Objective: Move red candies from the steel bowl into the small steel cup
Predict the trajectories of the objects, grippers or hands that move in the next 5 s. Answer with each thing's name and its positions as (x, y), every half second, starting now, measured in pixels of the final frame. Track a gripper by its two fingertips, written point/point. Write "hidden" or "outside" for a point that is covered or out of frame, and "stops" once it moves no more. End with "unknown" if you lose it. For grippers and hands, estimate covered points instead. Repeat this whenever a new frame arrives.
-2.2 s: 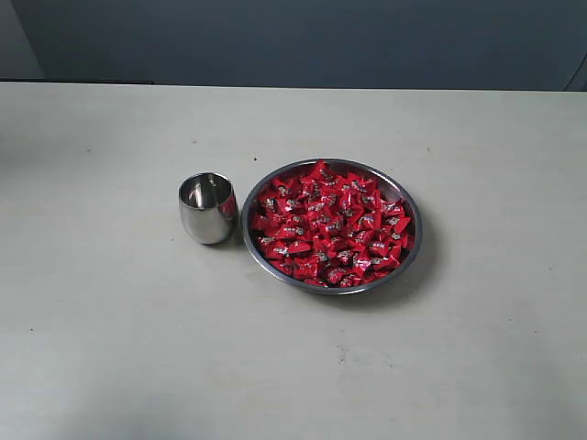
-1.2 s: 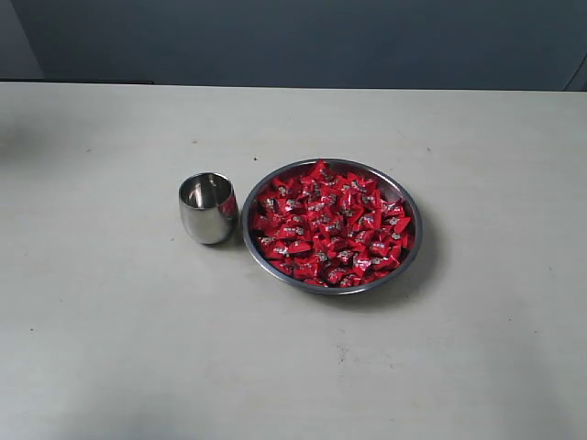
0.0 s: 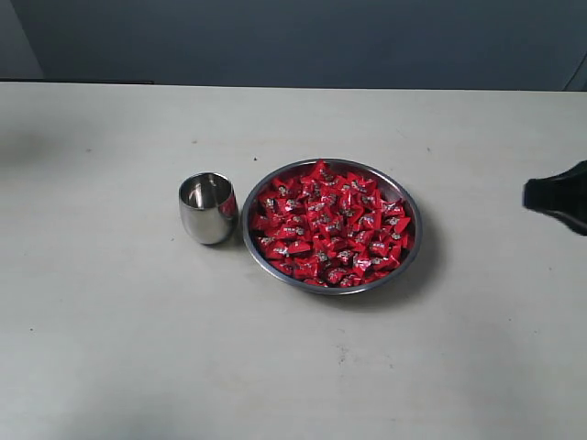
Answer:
red wrapped candy: (361, 263) (361, 263) (360, 266) (355, 250) (320, 200) (248, 165) (205, 172) hidden hidden hidden hidden
robot's right gripper: (541, 192)/(541, 192) (357, 240)/(384, 232) (346, 272)/(373, 263) (360, 275)/(360, 274) (337, 203)/(338, 202) (240, 159)/(240, 159) (198, 198)/(211, 193) (255, 151)/(279, 142) (367, 203)/(390, 199) (357, 216)/(380, 212) (343, 206)/(365, 204)

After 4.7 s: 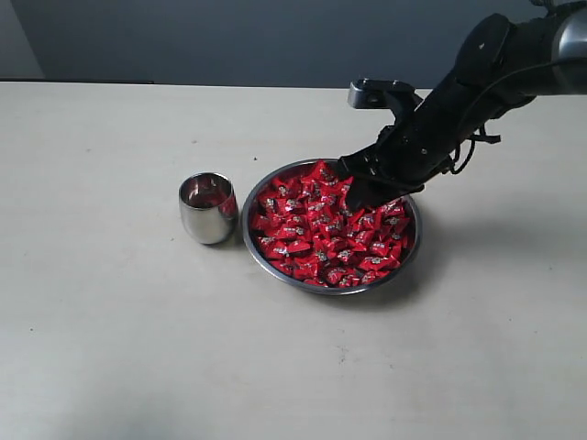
red wrapped candy: (348, 200) (347, 198) (345, 195) (299, 148) (241, 159) (203, 195) (205, 204) stops
robot's right gripper: (343, 210)/(365, 208) (342, 210)/(363, 208) (347, 209)/(347, 209) (331, 152)/(332, 152) (220, 164)/(221, 164) (195, 206)/(207, 202) (236, 173)/(263, 162) (352, 179)/(379, 173) (367, 221)/(393, 214) (338, 216)/(363, 212) (335, 226)/(359, 221)

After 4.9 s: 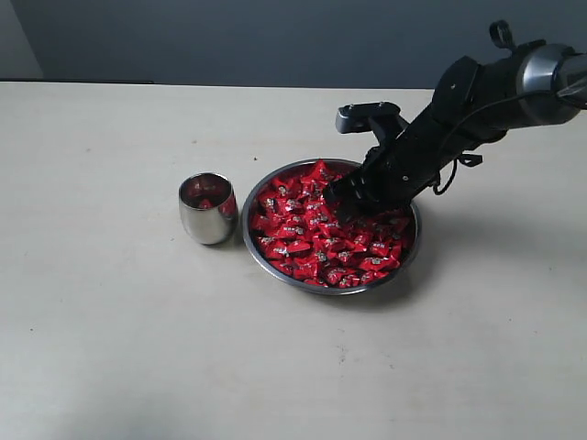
red wrapped candy: (347, 218) (350, 224) (283, 150) (210, 175) (206, 191) (204, 203) stops
robot's right gripper: (335, 223)/(359, 219) (344, 230)/(354, 228) (260, 150)/(271, 149) (192, 168)/(202, 164) (189, 183)/(211, 175) (204, 164)/(229, 156) (235, 153)/(260, 144) (269, 129)/(295, 122) (293, 118)/(293, 118) (317, 141)/(317, 141) (314, 131)/(314, 131)

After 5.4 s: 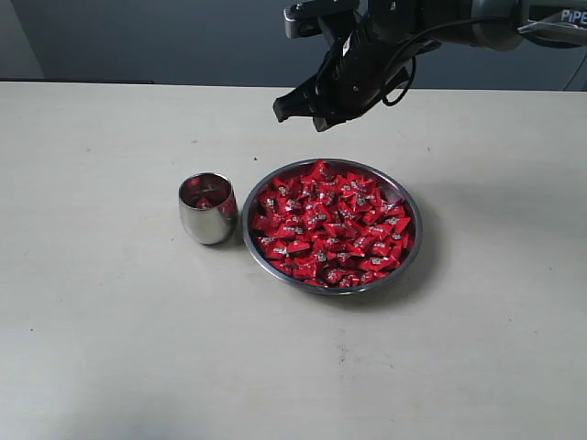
robot's right gripper: (315, 130)/(315, 130) (321, 148)/(321, 148) (334, 166)/(334, 166) (337, 172)/(337, 172) (333, 163)/(333, 163) (333, 163)/(334, 163) (338, 187)/(338, 187) (311, 201)/(312, 201) (276, 222)/(303, 215) (296, 231)/(319, 224) (315, 208)/(315, 208)

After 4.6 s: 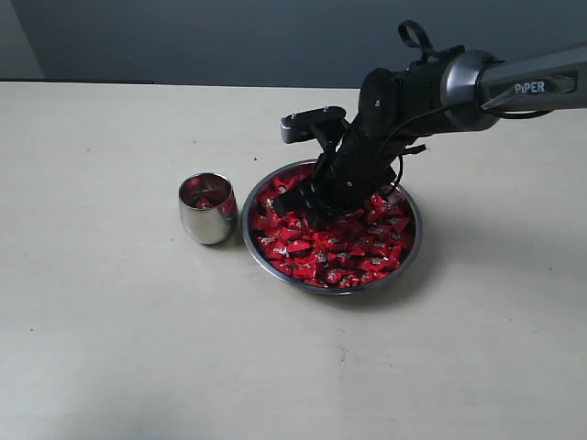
red wrapped candy: (342, 228) (346, 230) (346, 231) (349, 225) (323, 184) (266, 152) (233, 184) (214, 203) stops
robot's right gripper: (303, 229)/(315, 225) (314, 193)/(314, 193) (326, 215)/(357, 204) (336, 236)/(347, 233) (340, 183)/(340, 182) (218, 145)/(219, 145) (183, 190)/(208, 182) (176, 152)/(200, 147) (175, 146)/(201, 141) (176, 150)/(202, 145) (177, 152)/(203, 147)

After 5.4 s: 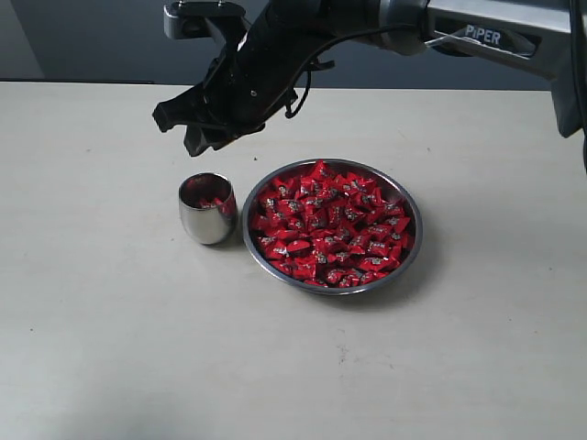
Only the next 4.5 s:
robot's right gripper: (177, 152)/(203, 147) (178, 153)/(204, 148) (183, 152)/(200, 149) (192, 151)/(192, 151) stops

